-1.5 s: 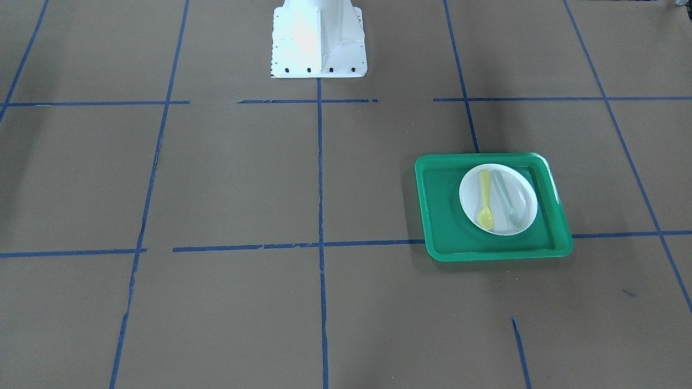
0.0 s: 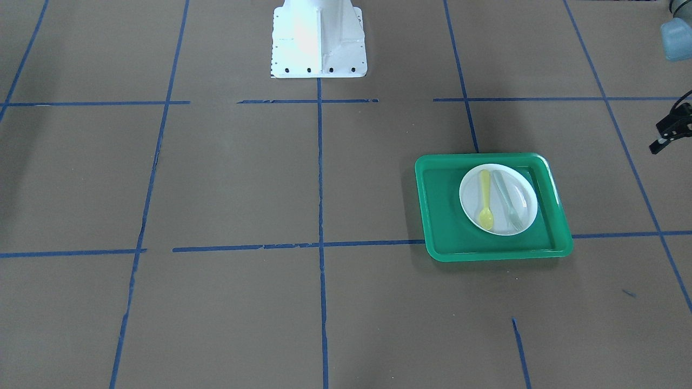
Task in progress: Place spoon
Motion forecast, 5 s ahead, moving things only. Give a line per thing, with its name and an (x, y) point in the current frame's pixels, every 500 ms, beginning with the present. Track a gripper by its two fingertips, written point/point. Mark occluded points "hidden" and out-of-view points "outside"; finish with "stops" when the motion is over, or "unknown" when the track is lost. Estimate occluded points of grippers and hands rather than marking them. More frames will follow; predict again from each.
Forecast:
yellow plastic spoon: (486, 202) (486, 202) (486, 202) (486, 202) (486, 202) (484, 201) (483, 201) (480, 201) (465, 203) (449, 205) (441, 206)
robot's left gripper: (690, 165)/(649, 155) (595, 195)/(555, 187) (537, 207)/(498, 200) (516, 203)/(481, 196) (506, 201)/(473, 193) (486, 200)/(477, 198) (487, 201)/(478, 199) (486, 200)/(479, 198) (490, 204)/(483, 203) (452, 203)/(446, 203) (435, 199)/(428, 200)

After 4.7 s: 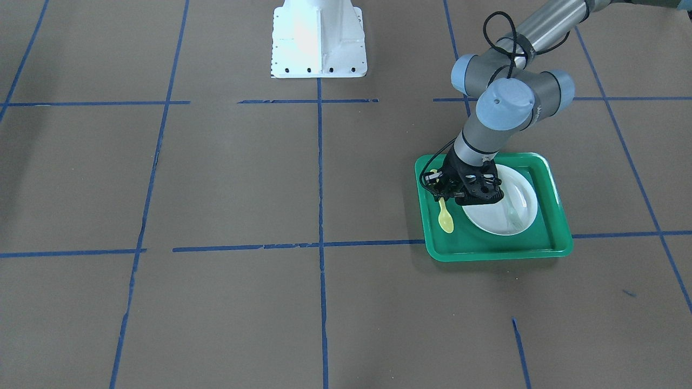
robot's left gripper: (440, 201)/(433, 201) (435, 200)/(428, 201) (454, 205)/(424, 207) (464, 207)/(432, 207) (518, 209)/(482, 206) (646, 196)/(598, 189) outside/(682, 156) outside outside outside outside

